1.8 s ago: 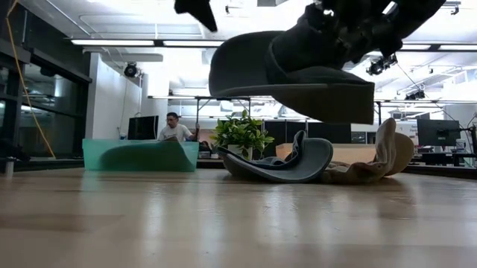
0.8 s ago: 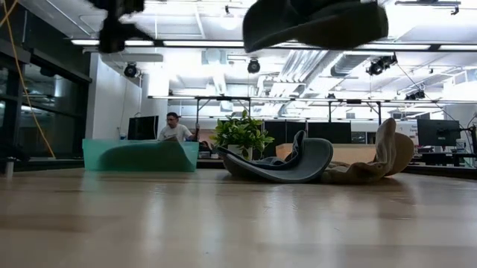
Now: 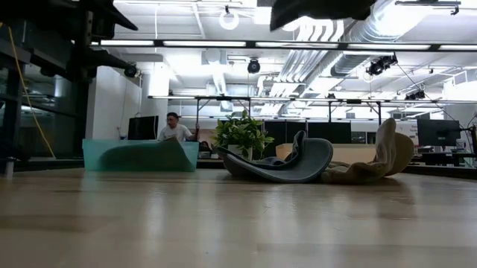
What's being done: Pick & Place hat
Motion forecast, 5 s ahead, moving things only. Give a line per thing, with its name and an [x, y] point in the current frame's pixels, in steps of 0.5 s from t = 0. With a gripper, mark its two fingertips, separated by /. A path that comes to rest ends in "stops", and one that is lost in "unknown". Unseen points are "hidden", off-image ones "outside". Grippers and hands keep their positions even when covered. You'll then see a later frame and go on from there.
dark grey baseball cap: [320, 8] [321, 27] [317, 70] [319, 95] [321, 115] [322, 124] [322, 130] [326, 139] [329, 143] [331, 147] [332, 150]
robot's left gripper: [131, 63]/[137, 32] [129, 61]/[135, 29] [129, 61]/[134, 29] [127, 64]/[134, 33] [126, 65]/[134, 34] [126, 65]/[135, 34] [126, 65]/[135, 34] [126, 65]/[135, 35] [123, 70]/[133, 40] stops
robot's right gripper: [313, 2]/[313, 2] [314, 34]/[314, 34] [311, 76]/[311, 76] [311, 97]/[311, 97] [312, 113]/[312, 113] [312, 122]/[312, 122] [310, 124]/[310, 124] [313, 143]/[313, 143] [312, 147]/[317, 152] [321, 134]/[329, 139] [331, 111]/[340, 115]

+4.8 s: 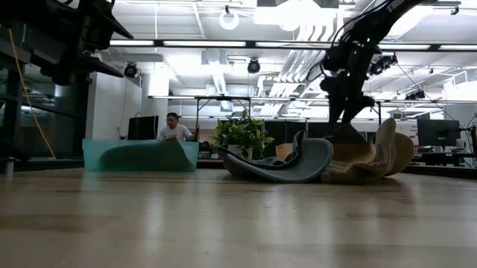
blue-grey baseball cap: [280, 162] [280, 162] [280, 162] [280, 162] [280, 162] [280, 162] [280, 162] [279, 162] [277, 159] [278, 135] [267, 73]
robot's left gripper: [122, 71]/[132, 41] [122, 72]/[131, 42] [122, 72]/[131, 42] [122, 71]/[130, 41] [115, 76]/[124, 46] [115, 77]/[124, 46] [114, 75]/[122, 44] [113, 76]/[121, 45] [111, 79]/[120, 48] [112, 78]/[122, 47] [142, 59]/[148, 28]
robot's right gripper: [331, 124]/[341, 127] [326, 95]/[332, 100] [315, 86]/[323, 93] [308, 94]/[320, 104] [292, 119]/[313, 127] [283, 136]/[307, 141] [281, 156]/[306, 159] [280, 159]/[300, 163] [287, 159]/[288, 160] [277, 118]/[278, 118] [285, 49]/[286, 49]

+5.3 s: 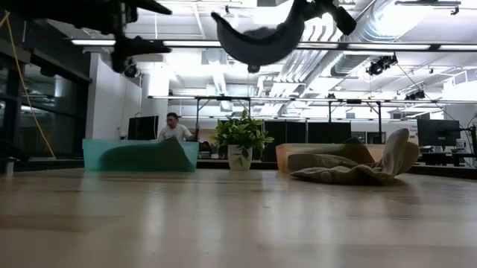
blue-grey baseball cap: [261, 36] [255, 22] [249, 9] [253, 7] [263, 13] [267, 15] [271, 17] [275, 20] [282, 29] [297, 27] hidden
robot's left gripper: [170, 45]/[172, 15] [209, 29]/outside [244, 19]/outside [247, 15]/outside [241, 21]/outside [248, 15]/[248, 14] [251, 22]/[251, 22] [251, 22]/[251, 22] [248, 21]/[249, 21] [260, 22]/[260, 22] outside
robot's right gripper: [281, 27]/[282, 28] [275, 7]/[275, 8] outside/[274, 1] outside outside [267, 2]/[267, 3] [267, 1]/[269, 4] [272, 2]/[280, 13] [283, 16]/[295, 31] [342, 20]/[351, 34] outside/[383, 7]

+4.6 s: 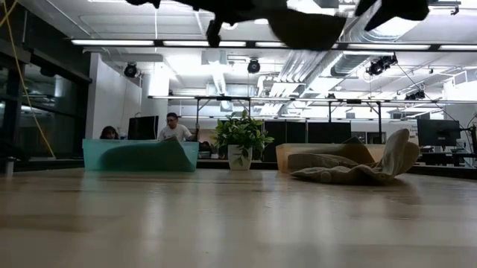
robot's left gripper: [264, 14]/[264, 14] outside outside outside outside outside outside outside outside outside outside
robot's right gripper: [356, 16]/[364, 30] outside/[384, 5] outside/[363, 0] outside outside outside outside outside outside outside outside

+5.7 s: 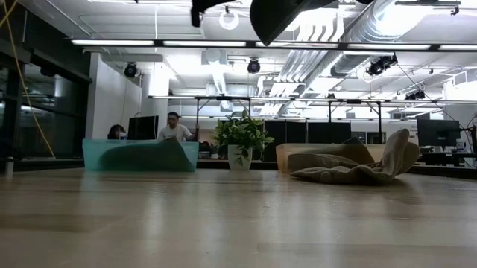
blue-grey baseball cap: [287, 9] [297, 16] [305, 40] [305, 75] [303, 102] [302, 116] [313, 122] [319, 126] [321, 128] [329, 133] [332, 135]
robot's left gripper: outside outside outside [171, 12]/outside [156, 22]/outside [156, 22]/outside [156, 22]/outside [156, 24]/outside [156, 24]/outside [156, 25]/outside [155, 28]/outside
robot's right gripper: outside outside [310, 18]/[310, 18] [303, 69]/[303, 69] [300, 93]/[300, 93] [299, 108]/[299, 108] [317, 120]/[317, 120] [324, 124]/[325, 124] [323, 123]/[324, 124] [316, 129]/[330, 135] [318, 138]/[335, 144]

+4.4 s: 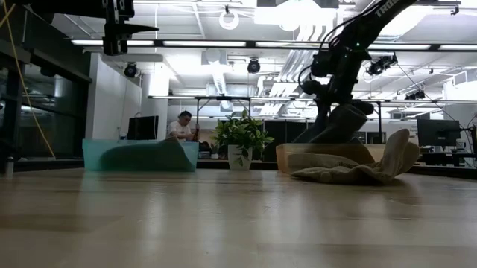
blue-grey baseball cap: [328, 132] [331, 134] [334, 136] [338, 138] stops
robot's left gripper: [156, 25]/outside [155, 28]/outside [156, 29]/outside [156, 29]/outside [156, 31]/outside [156, 32]/[157, 0] [155, 31]/outside [151, 26]/outside [141, 25]/outside [134, 23]/outside [131, 25]/outside
robot's right gripper: [317, 128]/[329, 133] [314, 136]/[331, 143] [330, 142]/[348, 145] [343, 139]/[360, 139] [356, 124]/[374, 123] [350, 99]/[367, 102] [337, 68]/[354, 79] [327, 49]/[346, 64] [322, 42]/[346, 57] [340, 74]/[363, 88] [421, 112]/[394, 117]

